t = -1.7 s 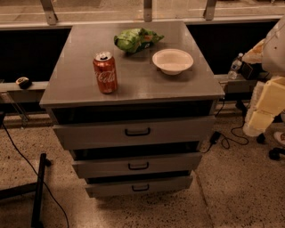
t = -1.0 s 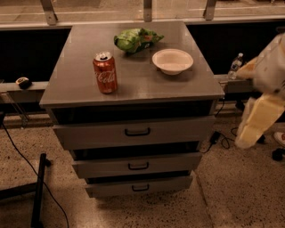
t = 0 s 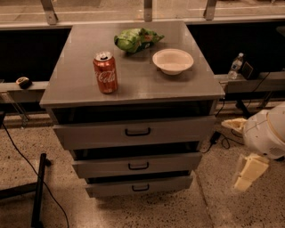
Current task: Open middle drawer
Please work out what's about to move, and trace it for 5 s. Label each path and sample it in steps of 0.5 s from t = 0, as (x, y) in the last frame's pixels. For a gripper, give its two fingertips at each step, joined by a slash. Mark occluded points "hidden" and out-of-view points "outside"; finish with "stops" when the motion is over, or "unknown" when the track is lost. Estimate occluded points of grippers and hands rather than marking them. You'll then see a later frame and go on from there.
robot gripper: (222, 123)/(236, 191) (218, 139)/(233, 204) (214, 155)/(229, 217) (199, 150)/(205, 206) (187, 146)/(187, 199) (178, 144)/(179, 195) (173, 144)/(177, 192) (170, 146)/(178, 192) (170, 148)/(180, 191) (171, 150)/(181, 189) (171, 152)/(179, 184)

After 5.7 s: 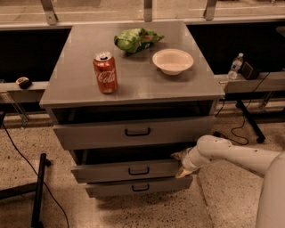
grey drawer with black handle: (137, 165) (138, 171) (138, 177) (139, 180) (139, 181) (139, 183) (141, 189) stops
robot gripper: (171, 155)/(177, 177) (174, 170)/(184, 196) (173, 176)/(188, 214) (171, 180)/(189, 226) (168, 186)/(187, 226) (167, 195)/(185, 226) (168, 209)/(182, 226) (167, 197)/(179, 222) (166, 189)/(171, 204) (165, 201)/(167, 208) (165, 208)/(166, 211)

